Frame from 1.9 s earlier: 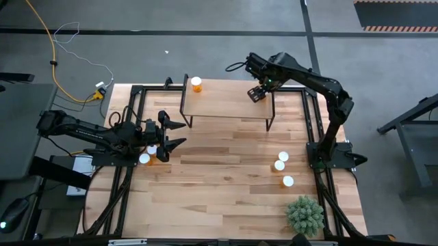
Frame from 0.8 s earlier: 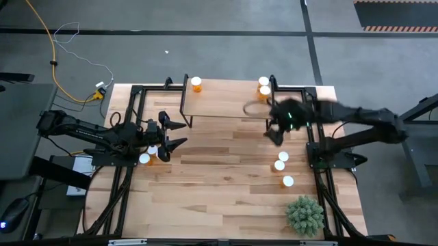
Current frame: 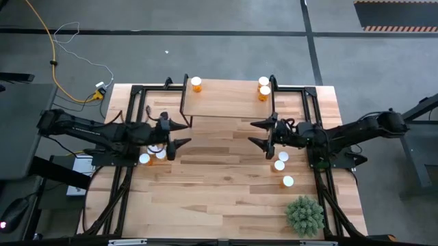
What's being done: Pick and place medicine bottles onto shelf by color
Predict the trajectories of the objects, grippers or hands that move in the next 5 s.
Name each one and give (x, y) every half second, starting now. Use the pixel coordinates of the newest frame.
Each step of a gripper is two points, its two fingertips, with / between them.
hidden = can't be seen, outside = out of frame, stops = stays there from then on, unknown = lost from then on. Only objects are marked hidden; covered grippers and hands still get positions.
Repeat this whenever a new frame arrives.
robot's left gripper: (189, 127)/(192, 139) (170, 144)/(172, 155) (162, 145)/(164, 158) (162, 146)/(162, 160) (158, 148)/(158, 162) (162, 148)/(163, 162) (162, 151)/(162, 161) (166, 151)/(166, 160) (182, 134)/(182, 144) (201, 101)/(202, 110) (194, 90)/(198, 98)

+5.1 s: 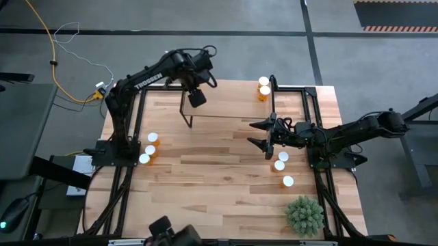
robot's left gripper: (193, 89)/(197, 97) (192, 89)/(196, 96) (194, 91)/(198, 99) (194, 90)/(199, 100) (196, 79)/(202, 90) (199, 72)/(206, 81) (196, 90)/(196, 91) (203, 87)/(203, 87) stops

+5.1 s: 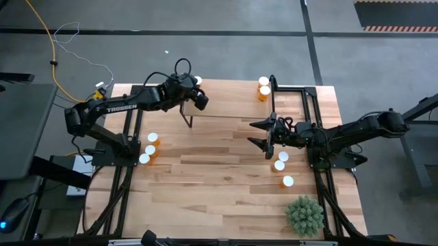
white bottle cap: (198, 90) (198, 90) (198, 90) (198, 90) (198, 89) (198, 88) (211, 91) (220, 92) stops
robot's left gripper: (199, 85)/(199, 85) (195, 82)/(195, 82) (196, 83)/(196, 83) (195, 87)/(195, 87) (195, 87)/(195, 87) (196, 89)/(196, 89) (193, 87)/(193, 87) (183, 83)/(183, 83) (181, 100)/(181, 100) (183, 108)/(183, 109) (183, 108)/(183, 109)
robot's right gripper: (247, 138)/(249, 125) (247, 138)/(249, 125) (247, 138)/(249, 125) (247, 138)/(249, 125) (247, 137)/(249, 125) (247, 137)/(249, 125) (247, 137)/(249, 125) (247, 136)/(249, 124) (232, 116)/(236, 103) (222, 95)/(223, 88) (220, 96)/(220, 93)

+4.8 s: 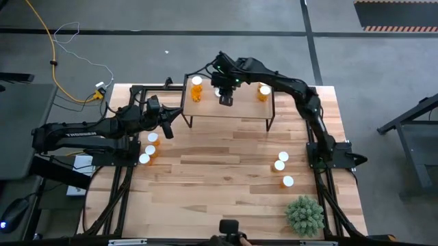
white bottle cap: (220, 92) (220, 92) (219, 92) (219, 92) (219, 91) (219, 91) (219, 93) (219, 104) (218, 114) (219, 126) (228, 140)
robot's left gripper: (183, 108)/(183, 109) (183, 108)/(183, 109) (183, 109)/(183, 109) (183, 109)/(184, 109) (184, 109)/(184, 109) (184, 109)/(184, 109) (184, 109)/(184, 109) (184, 109)/(184, 109) (185, 113)/(185, 113) (186, 118)/(186, 118) (186, 119)/(186, 119)
robot's right gripper: (220, 94)/(221, 90) (220, 96)/(221, 92) (219, 95)/(220, 92) (218, 97)/(218, 94) (218, 96)/(220, 90) (218, 99)/(220, 93) (220, 96)/(221, 94) (222, 93)/(222, 93) (225, 110)/(225, 110) (221, 131)/(221, 131) (230, 146)/(230, 146)

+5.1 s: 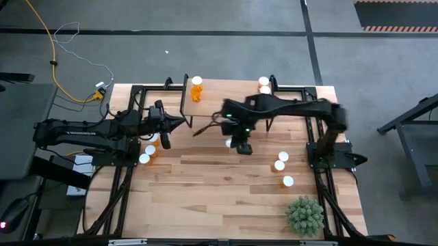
white bottle cap: (230, 143) (227, 141) (222, 132) (218, 131) (218, 130) (218, 131) (218, 133) (218, 134) (215, 131) (206, 111) (196, 86)
robot's left gripper: (186, 119)/(186, 119) (196, 123)/(196, 123) (209, 131)/(210, 142) (215, 127)/(219, 143) (214, 120)/(220, 135) (217, 125)/(222, 141) (219, 128)/(223, 142) (219, 129)/(222, 140) (215, 125)/(219, 135) (204, 105)/(210, 113) (196, 77)/(202, 86)
robot's right gripper: (232, 147)/(232, 147) (228, 145)/(228, 145) (224, 137)/(224, 137) (220, 135)/(220, 135) (219, 134)/(219, 134) (219, 136)/(219, 136) (219, 137)/(219, 137) (219, 137)/(219, 136) (221, 135)/(220, 129) (229, 130)/(228, 123) (228, 129)/(229, 122)

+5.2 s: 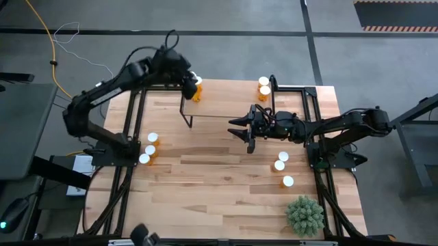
robot's left gripper: (192, 74)/(198, 81) (193, 84)/(199, 89) (193, 89)/(199, 94) (193, 87)/(199, 92) (196, 86)/(202, 91) (197, 83)/(203, 87) (200, 78)/(205, 84) (198, 78)/(203, 84) (204, 77)/(210, 82) (205, 73)/(211, 79) (204, 81)/(209, 87)

